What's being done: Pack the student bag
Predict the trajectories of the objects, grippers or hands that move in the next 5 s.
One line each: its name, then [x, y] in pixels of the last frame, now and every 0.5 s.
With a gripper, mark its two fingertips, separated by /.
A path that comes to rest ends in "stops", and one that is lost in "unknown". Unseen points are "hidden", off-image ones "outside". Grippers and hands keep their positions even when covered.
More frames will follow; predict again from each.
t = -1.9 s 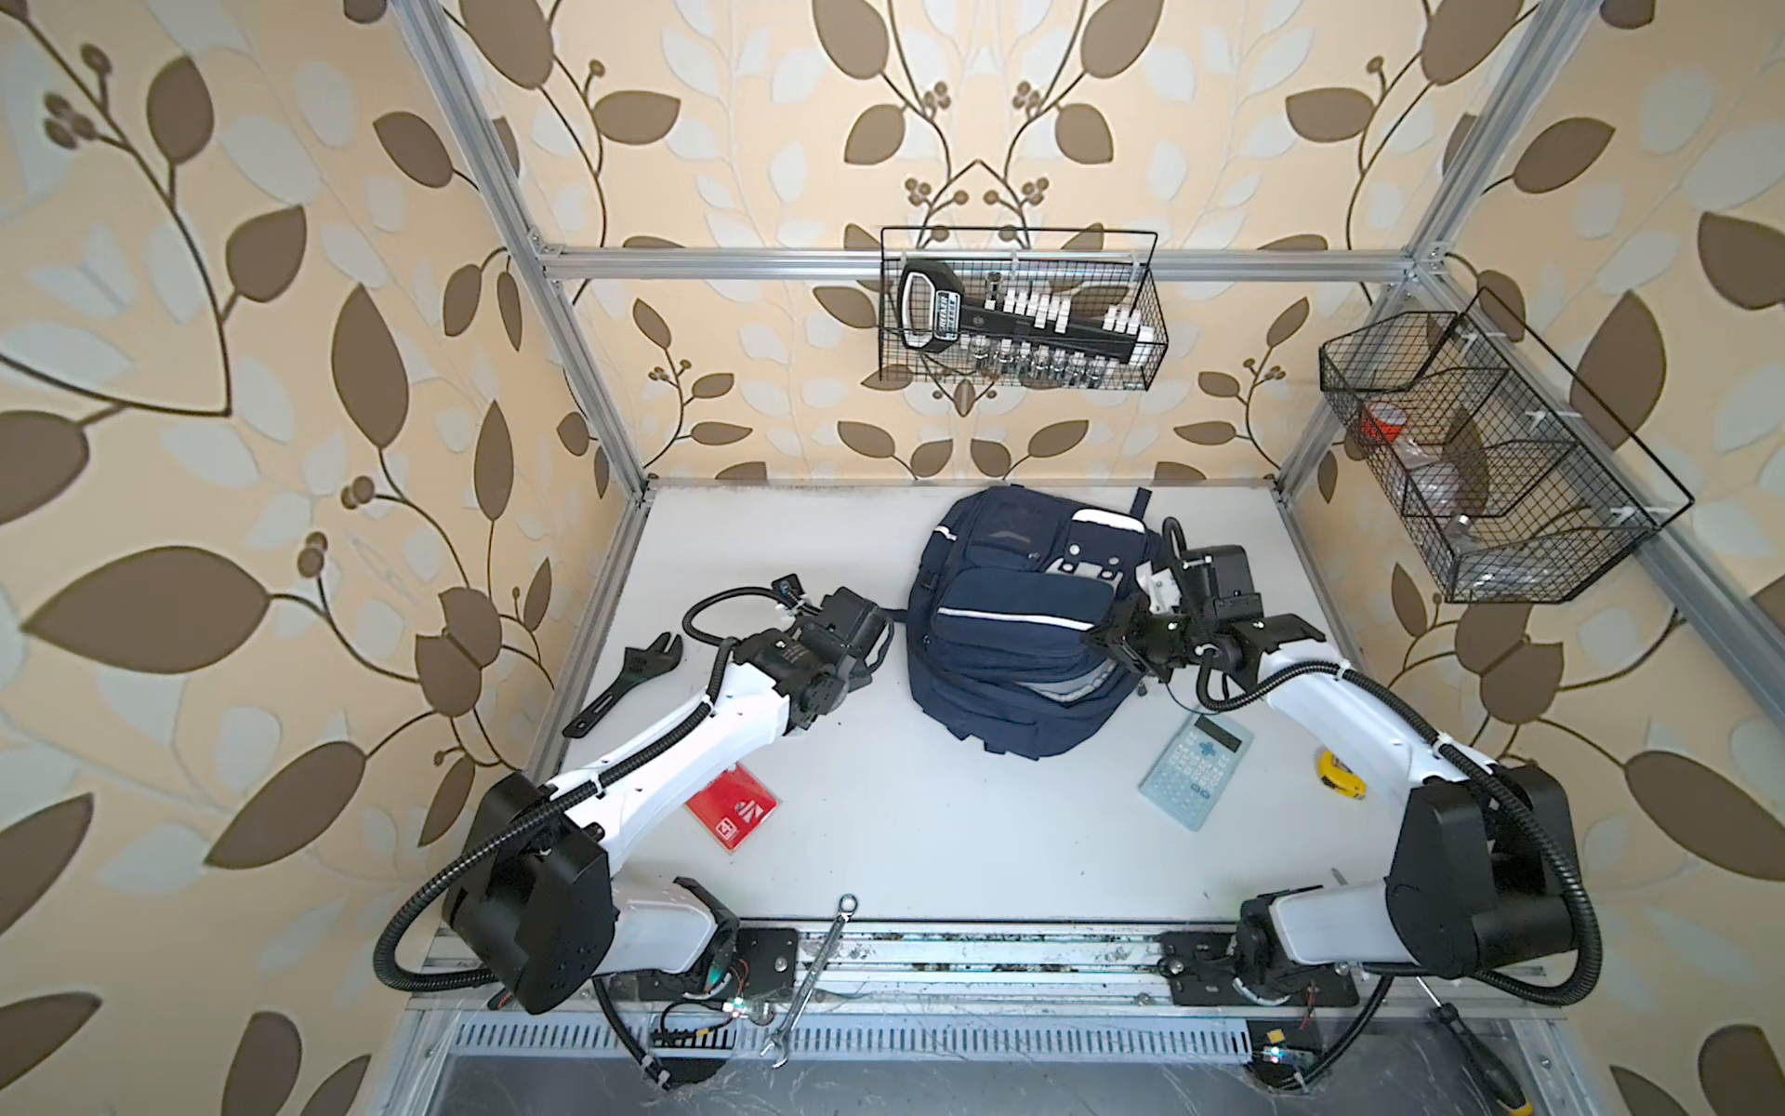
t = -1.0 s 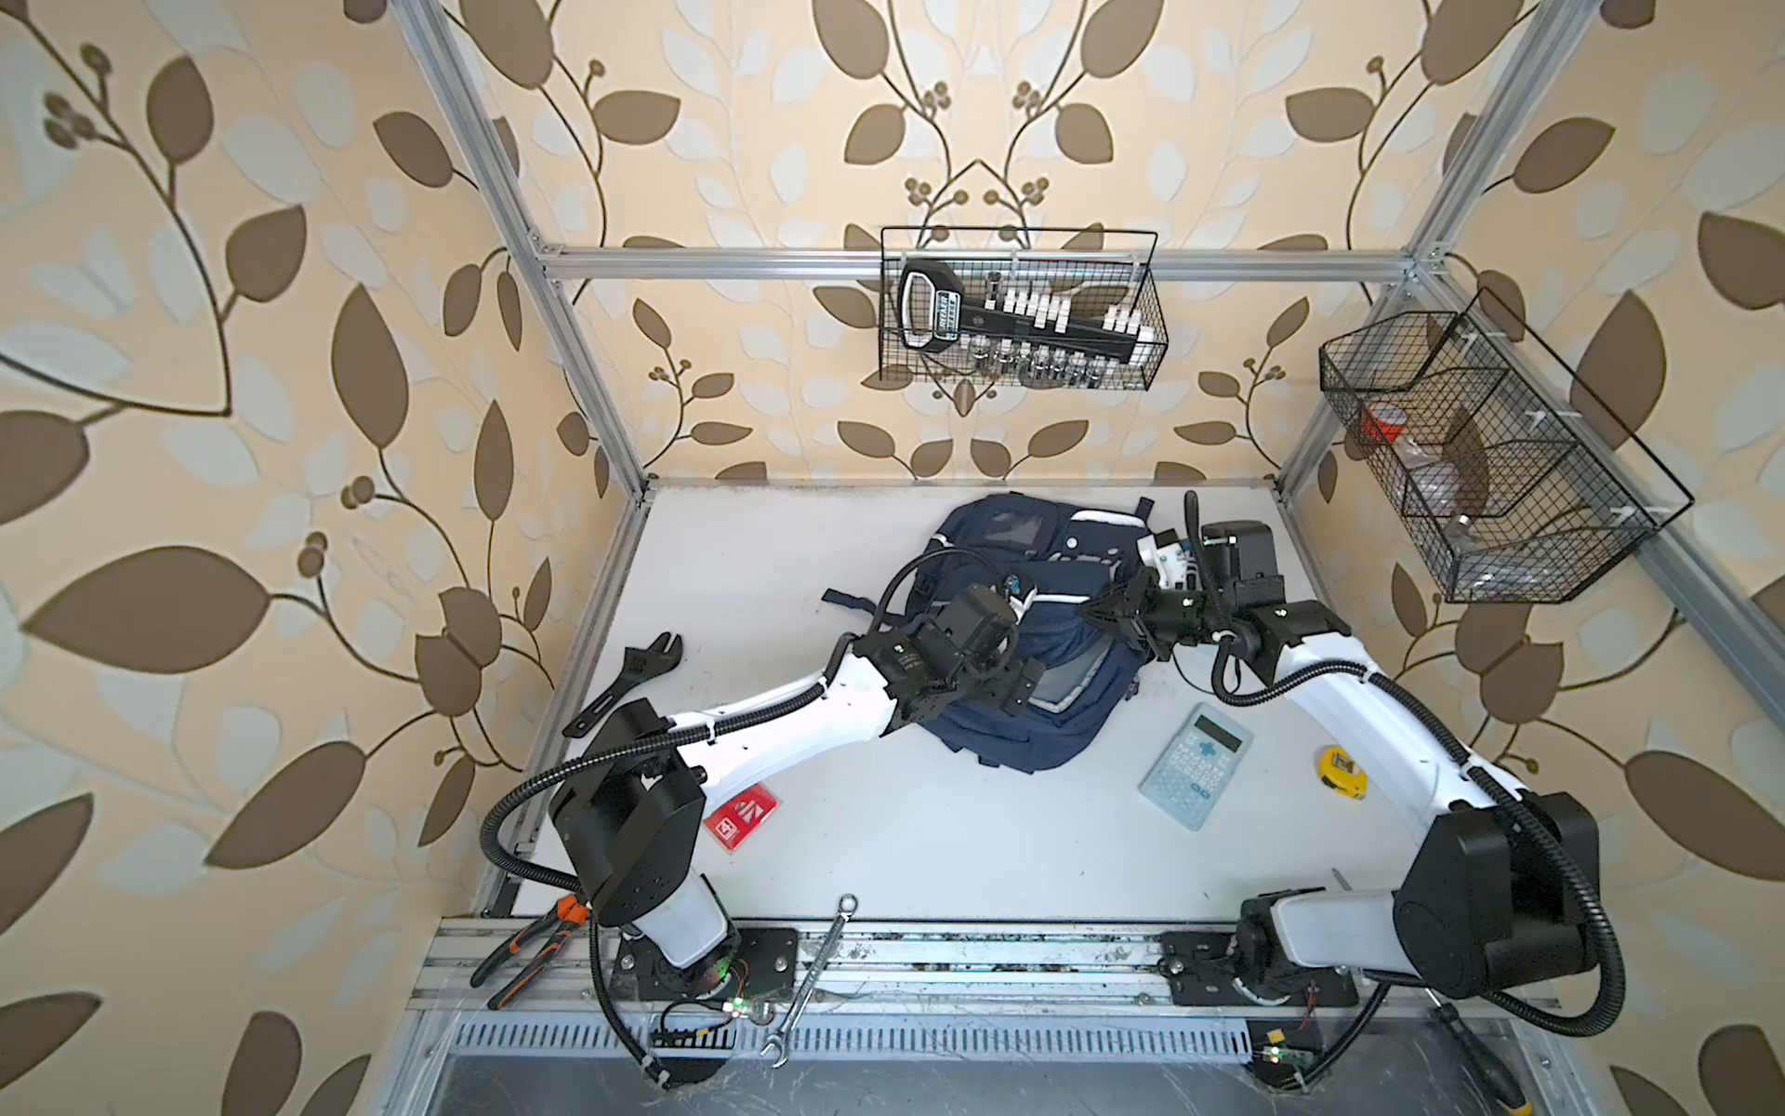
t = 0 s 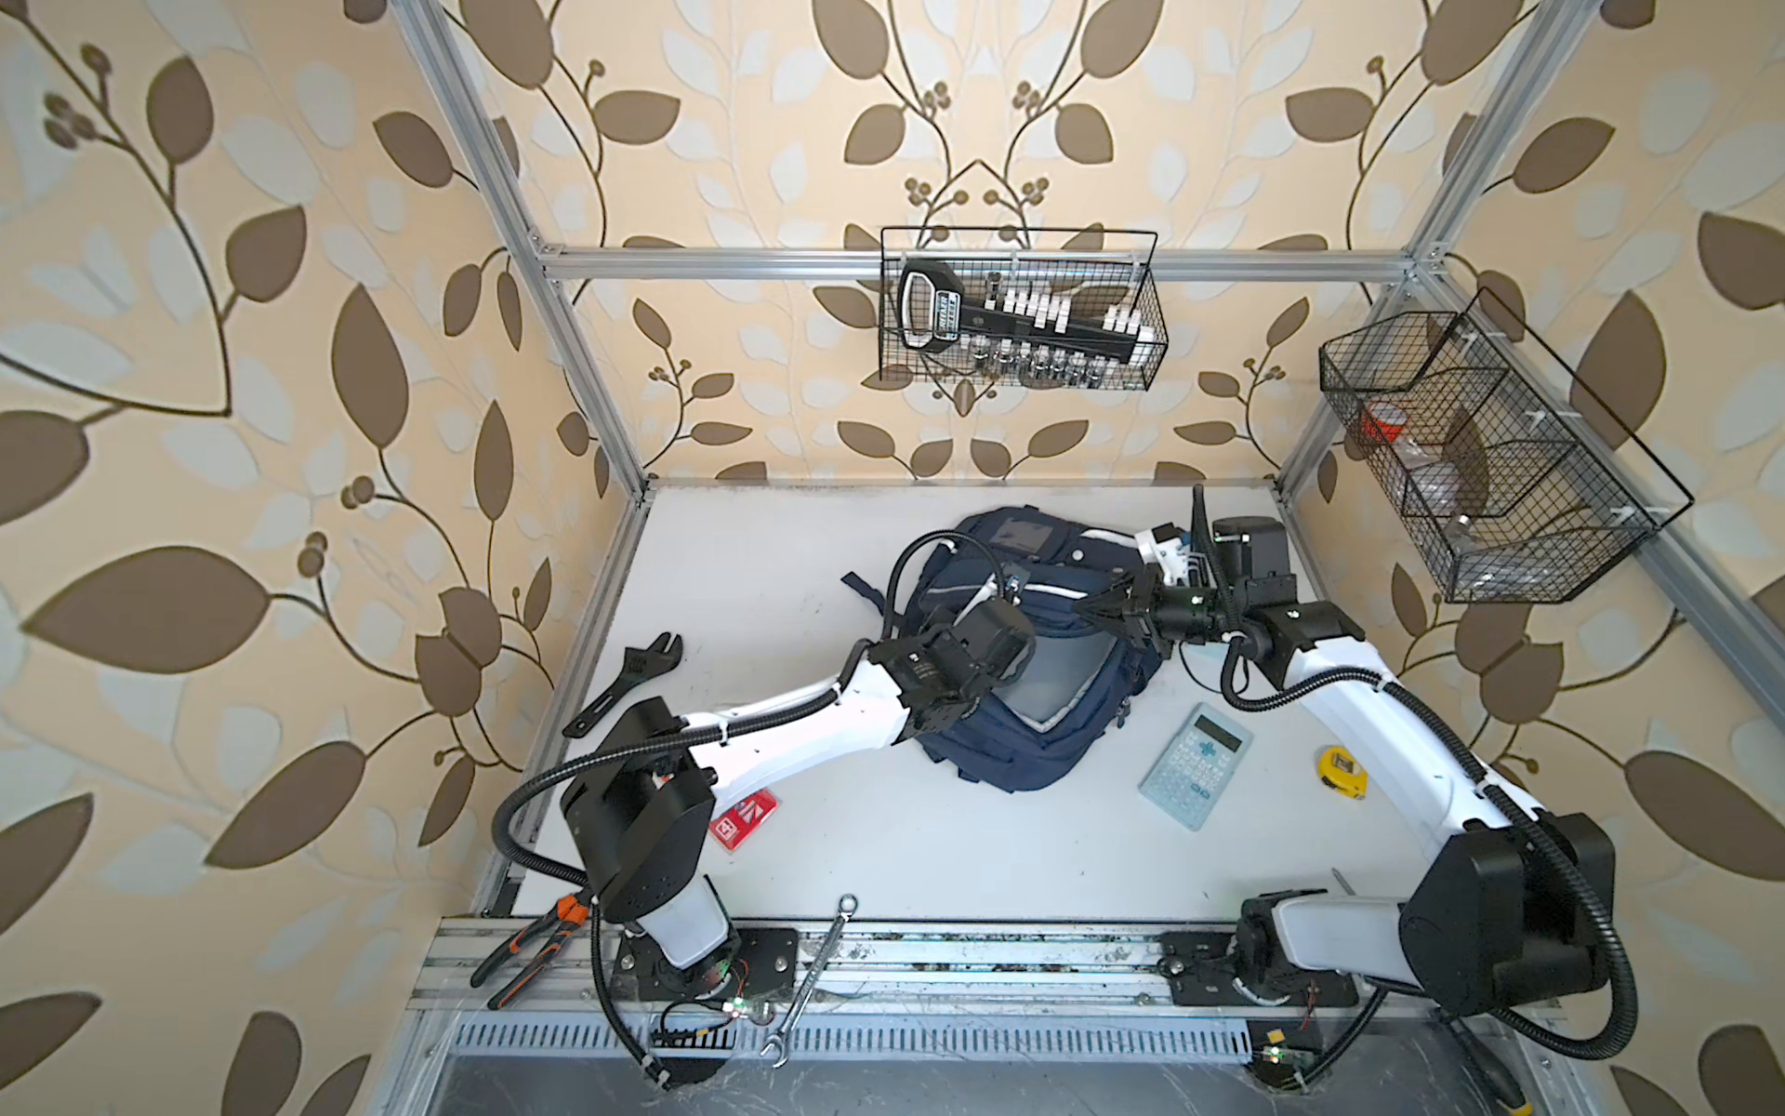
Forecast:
navy blue backpack: [1024, 644] [973, 658] [973, 664] stops
light blue pencil case: hidden [1208, 631] [1208, 631] [1208, 631] [1208, 631] [1208, 631] [1146, 626] [1063, 611] [1033, 662] [1036, 723] [1018, 708]
robot's left gripper: [965, 621]/[967, 623] [931, 658]/[933, 659] [936, 654]/[938, 655] [932, 656]/[935, 657] [935, 659]/[938, 659] [933, 659]/[935, 659] [930, 657]/[932, 657] [919, 652]/[922, 652] [914, 651]/[917, 651] [916, 645]/[919, 645] [948, 672]/[950, 672]
robot's right gripper: [1079, 606]/[1080, 608] [1081, 557]/[1130, 587] [1178, 608]/[1242, 642] [1185, 616]/[1238, 646] [1184, 621]/[1231, 645] [1188, 622]/[1225, 641] [1146, 597]/[1184, 613] [1064, 638]/[1106, 639] [1030, 740]/[1072, 730] [1066, 812]/[1110, 801] [1012, 751]/[1057, 747]

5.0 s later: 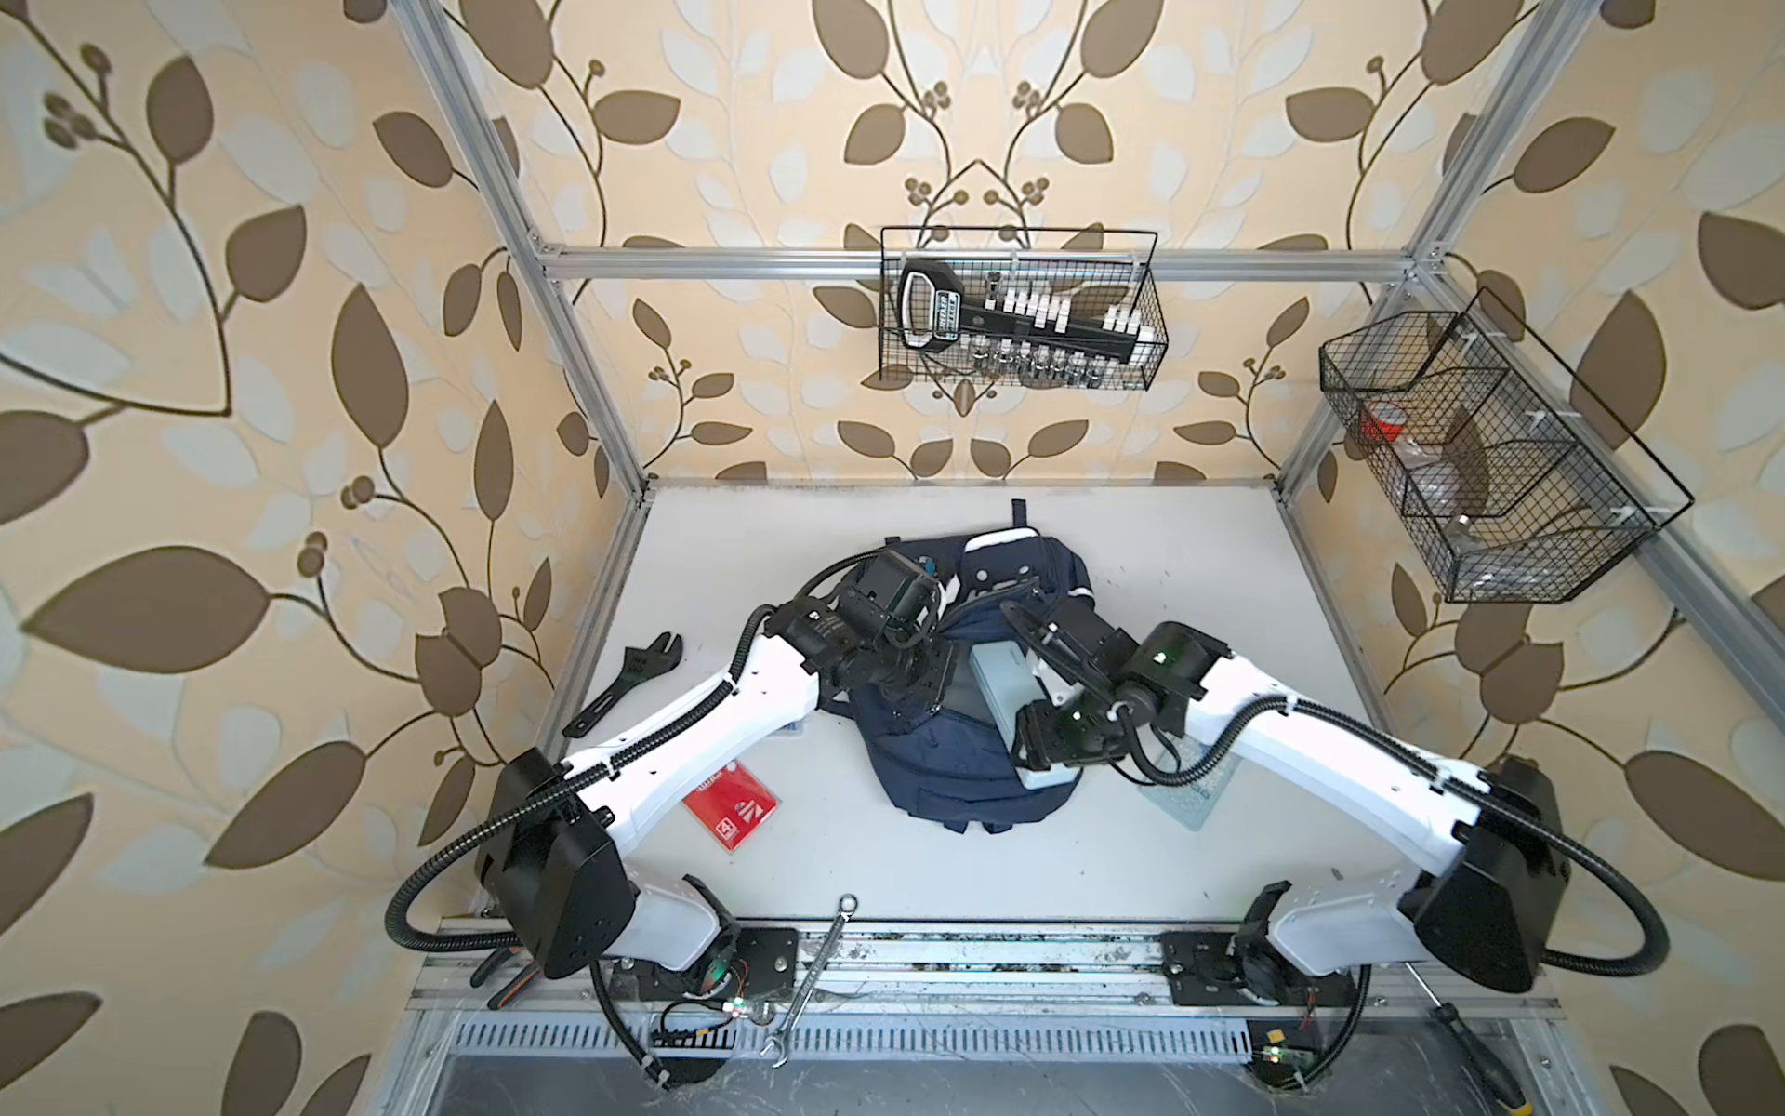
light blue pencil case: [1021, 711] [976, 661] [963, 665] stops
light blue calculator: [1194, 767] [1194, 767] [1194, 767] [1194, 767] [1193, 767] [1185, 767] [1167, 765] [1163, 767] [1163, 772] [1125, 707] [1031, 661]
robot's right gripper: [1017, 760]/[1062, 755] [968, 689]/[1023, 688] [1091, 667]/[1131, 675] [1170, 753]/[1245, 790] [1150, 768]/[1218, 812] [1141, 774]/[1204, 810] [1122, 779]/[1180, 805] [1116, 778]/[1175, 803] [1115, 787]/[1173, 810] [1106, 717]/[1168, 733] [996, 720]/[1056, 711]

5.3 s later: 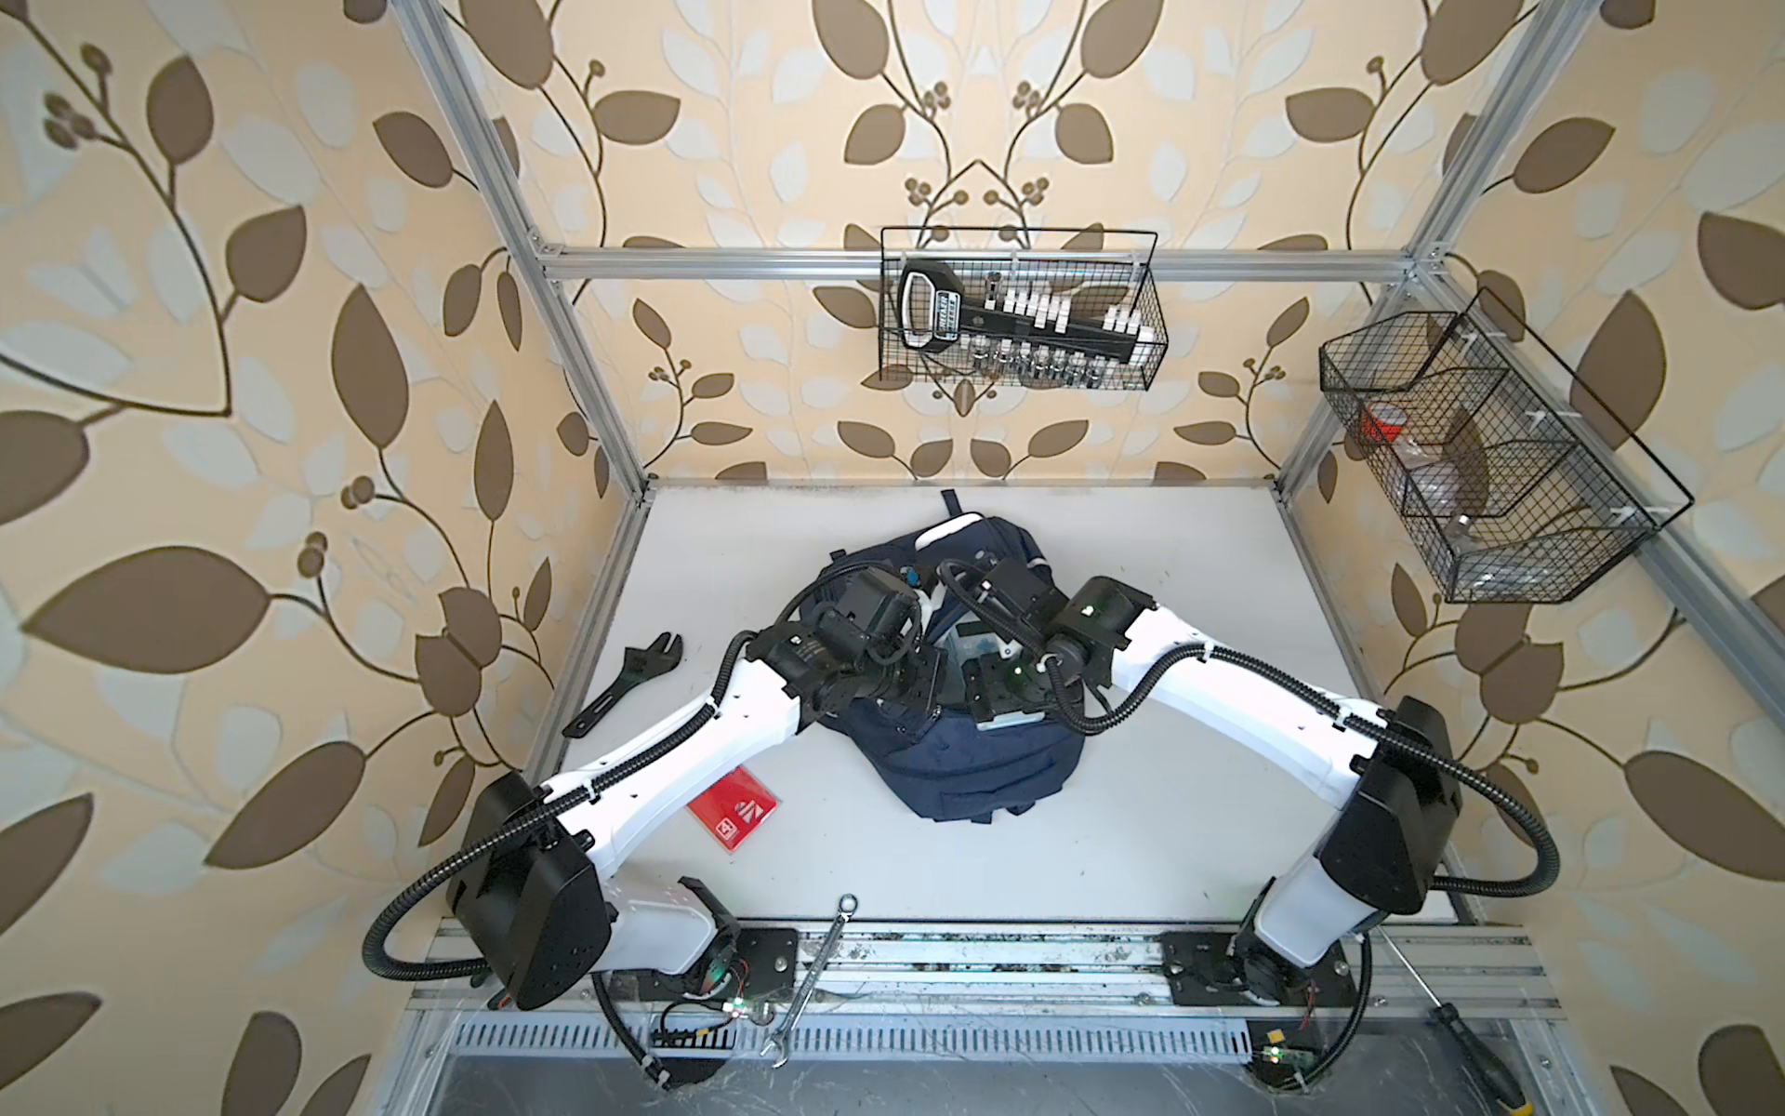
robot's left gripper: [944, 677]/[946, 678] [942, 676]/[945, 677] [942, 682]/[945, 683] [960, 684]/[962, 684] [964, 678]/[1002, 687] [894, 729]/[923, 714] [916, 741]/[934, 721] [909, 755]/[927, 734] [896, 779]/[920, 741] [916, 761]/[931, 732] [913, 717]/[914, 715]
robot's right gripper: [972, 705]/[1031, 696] [958, 675]/[1015, 673] [946, 667]/[999, 673] [951, 657]/[970, 661] [1003, 667]/[1061, 676] [977, 747]/[1021, 741] [986, 754]/[1020, 752] [980, 706]/[1010, 711] [948, 682]/[950, 683] [956, 679]/[958, 680] [979, 680]/[981, 682]

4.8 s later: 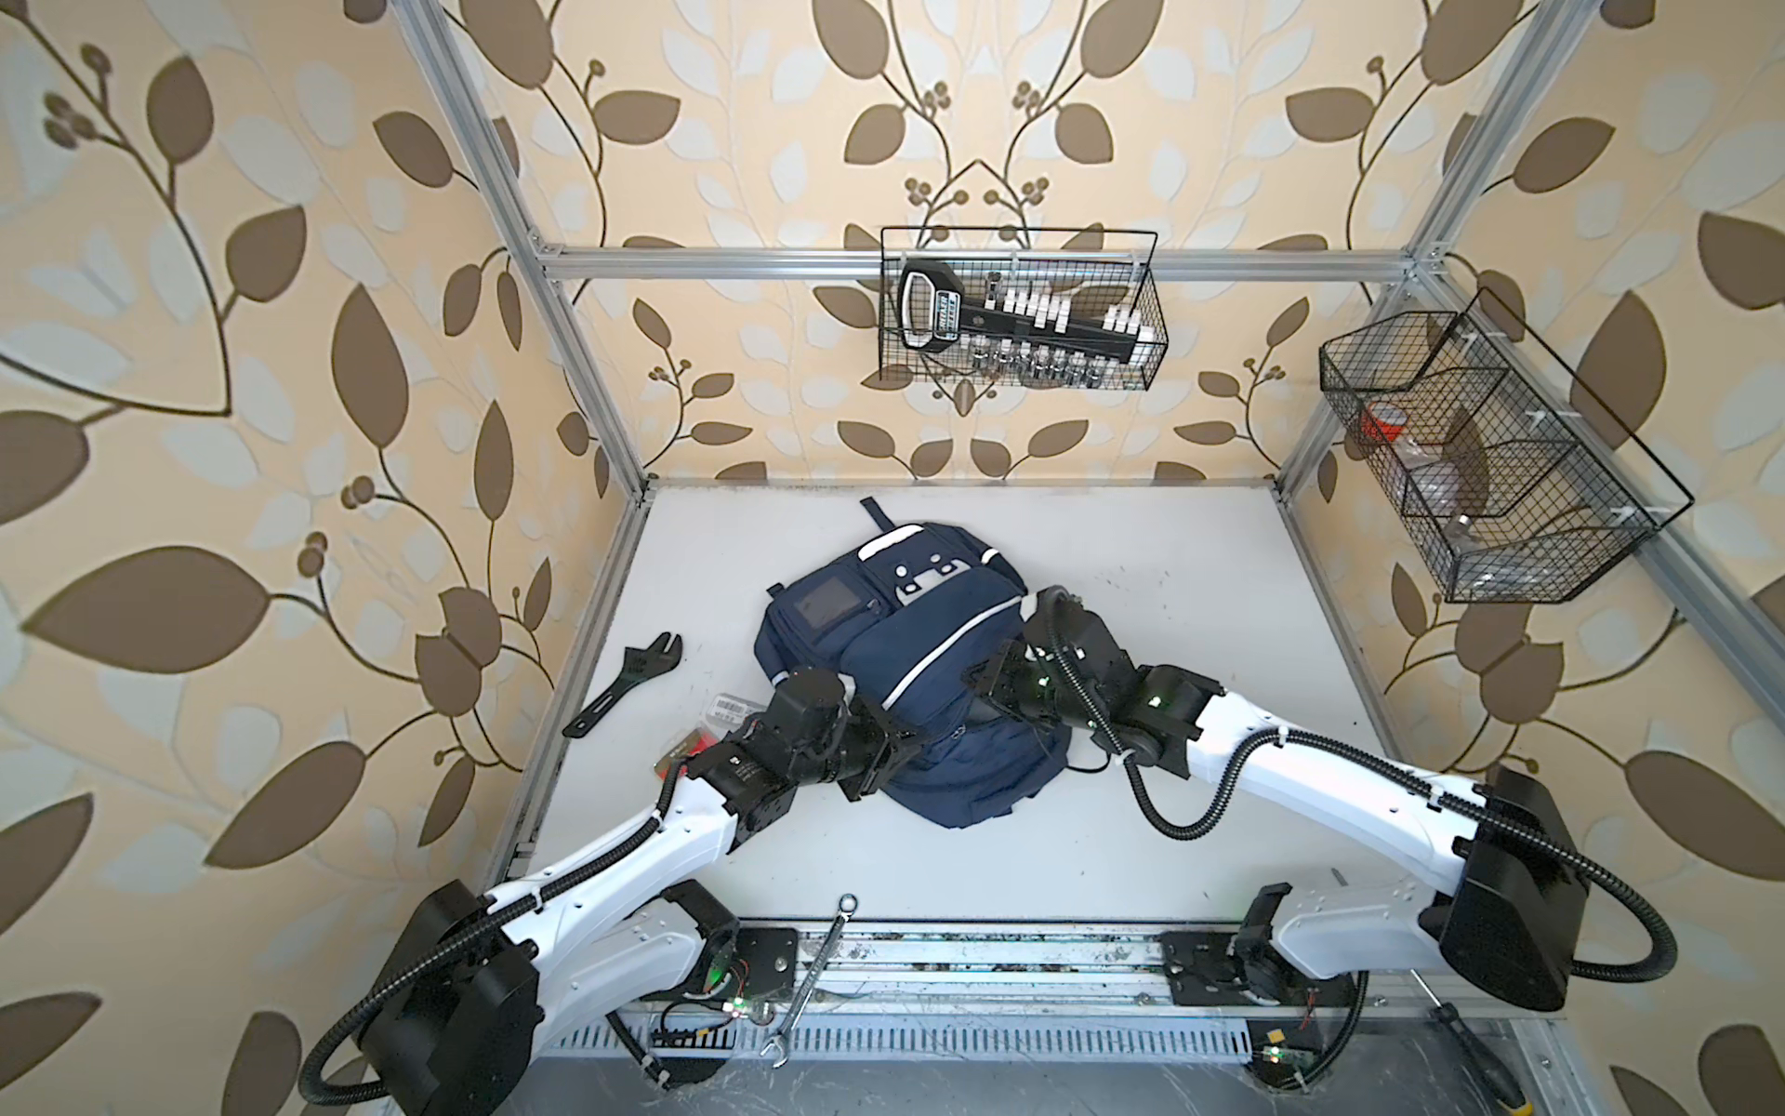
navy blue backpack: [915, 672] [957, 667] [960, 667] [963, 667] stops
robot's left gripper: [917, 739]/[922, 730] [908, 707]/[908, 706] [920, 695]/[920, 695] [923, 695]/[924, 695] [926, 696]/[926, 695] [926, 695]/[926, 694] [925, 696]/[926, 696] [902, 692]/[902, 692] [877, 675]/[886, 660] [924, 734]/[953, 697] [952, 727]/[969, 702]
robot's right gripper: [966, 678]/[968, 679] [967, 695]/[1032, 715] [930, 763]/[1009, 767] [930, 718]/[991, 729] [957, 728]/[976, 731] [964, 732]/[974, 734] [968, 740]/[971, 740] [1040, 737]/[1043, 737] [1048, 737]/[1050, 737] [1036, 736]/[1039, 736] [1017, 754]/[1020, 754]

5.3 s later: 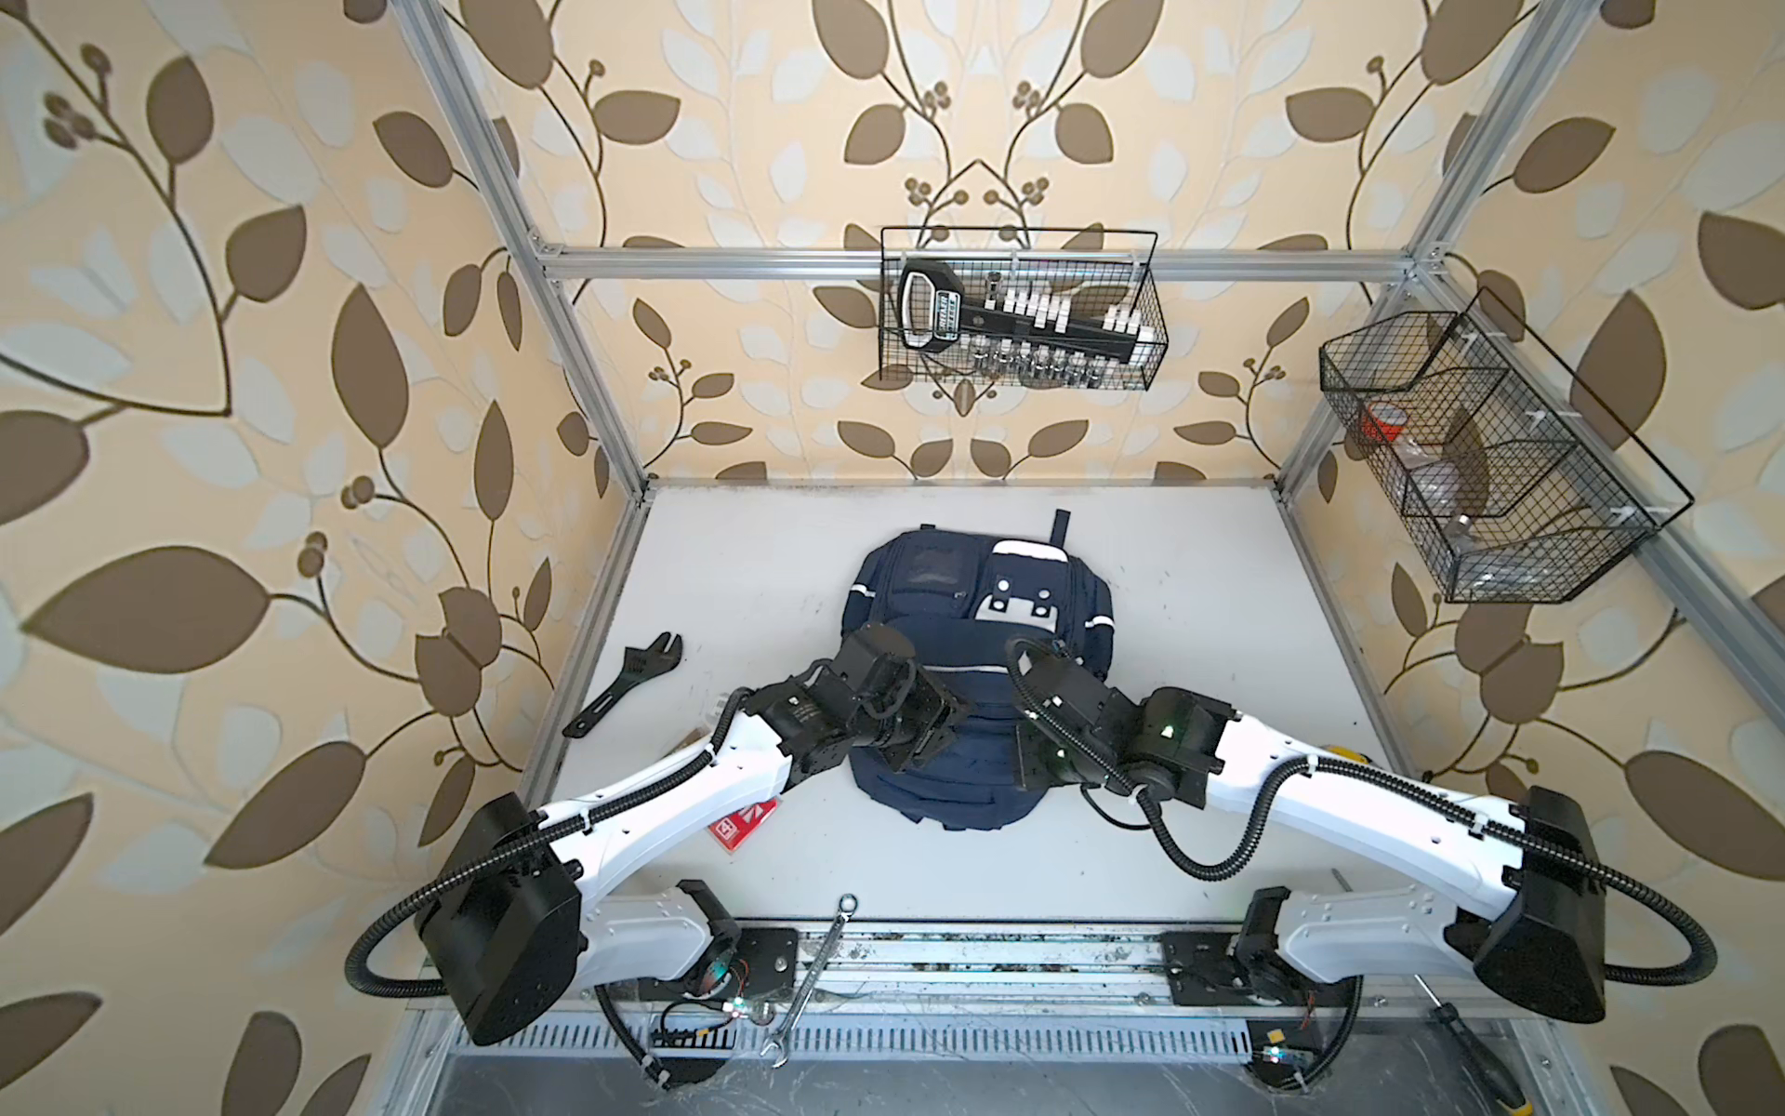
robot's right gripper: [1017, 754]/[1020, 754] [1018, 756]/[1021, 755] [1073, 720]/[1076, 720] [1084, 696]/[1087, 696] [1088, 682]/[1090, 682] [1088, 669]/[1107, 671] [1114, 658]/[1164, 667] [1044, 691]/[1074, 695] [1044, 681]/[1064, 681] [1040, 691]/[1052, 690] [1053, 717]/[1063, 717]

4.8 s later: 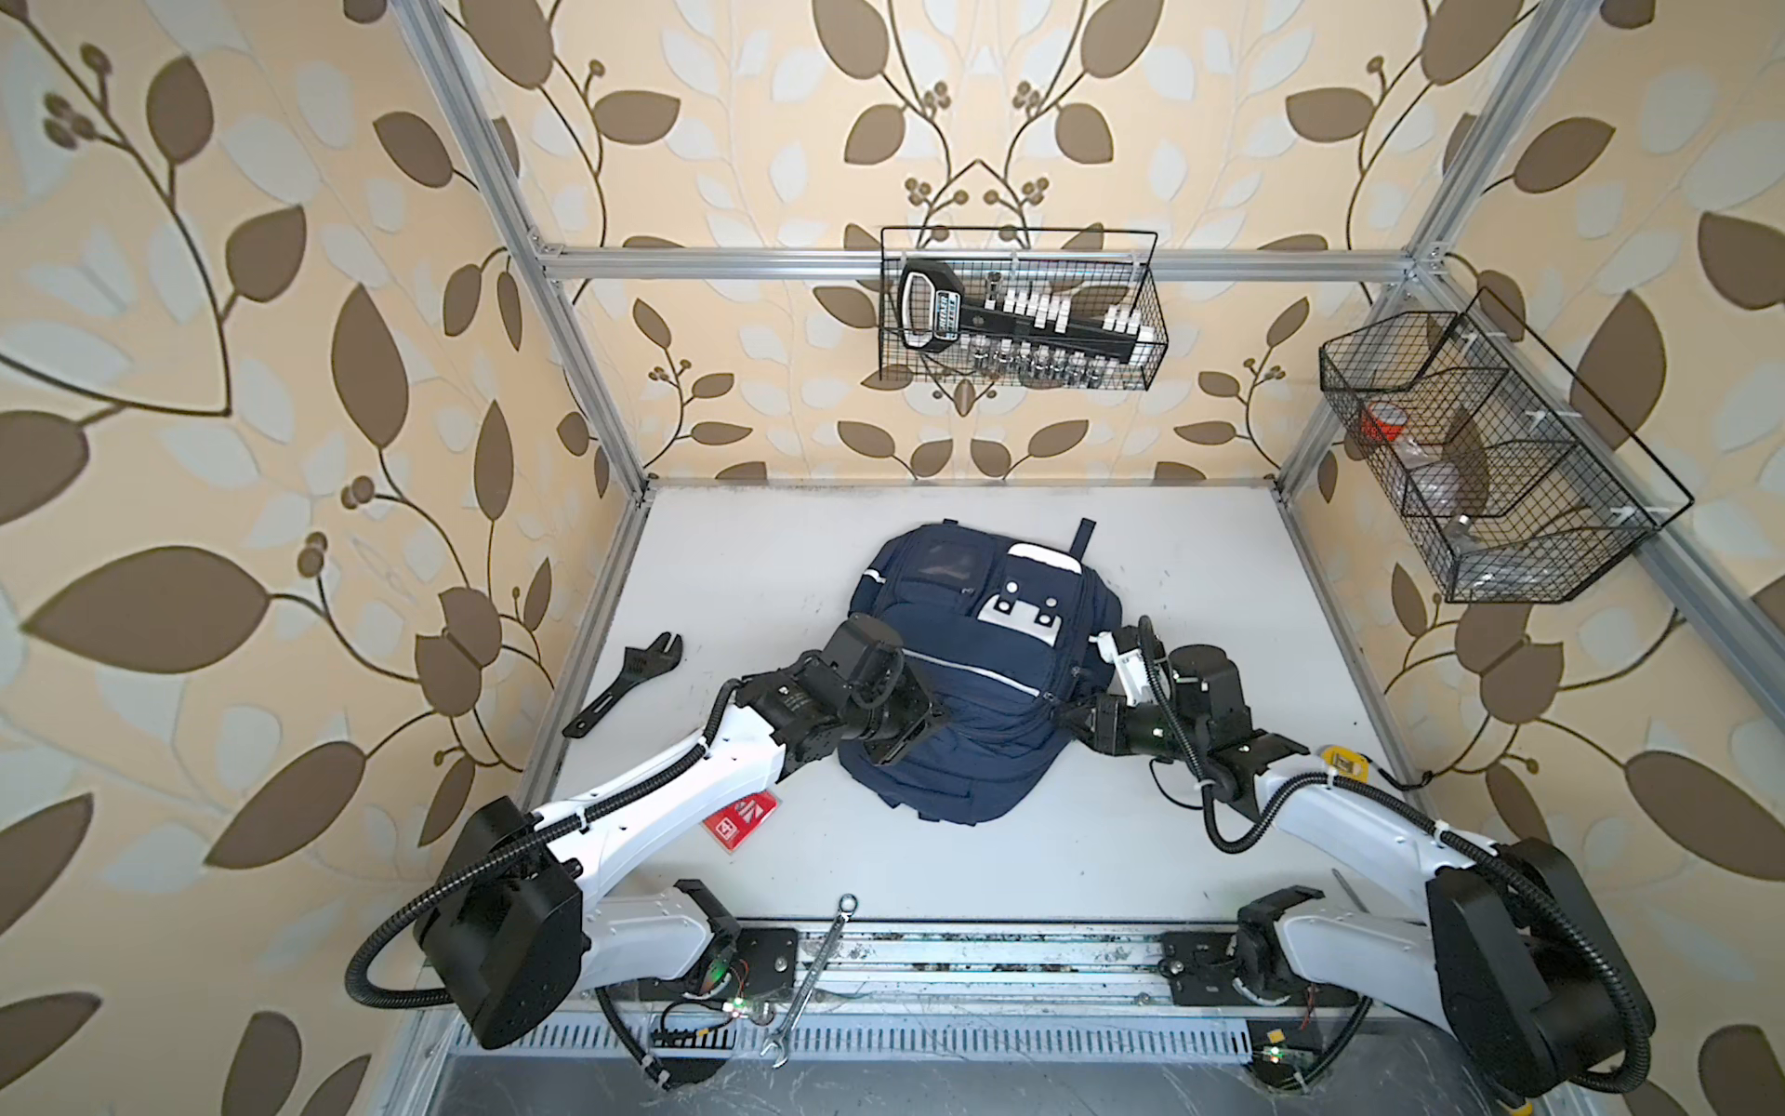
robot's left gripper: [947, 717]/[948, 716] [946, 718]/[947, 717] [948, 716]/[949, 715] [948, 718]/[949, 717] [925, 741]/[950, 718] [964, 752]/[983, 736] [967, 759]/[981, 747] [970, 764]/[977, 758] [967, 771]/[979, 762] [963, 761]/[965, 760] [947, 746]/[949, 745]
robot's right gripper: [1052, 715]/[1062, 715] [1051, 706]/[1060, 706] [1052, 713]/[1053, 713] [1006, 766]/[1007, 765] [964, 750]/[966, 750] [980, 753]/[982, 752] [972, 766]/[973, 765] [968, 776]/[984, 767] [1031, 748]/[1070, 744] [1009, 738]/[1064, 751] [971, 706]/[996, 726]

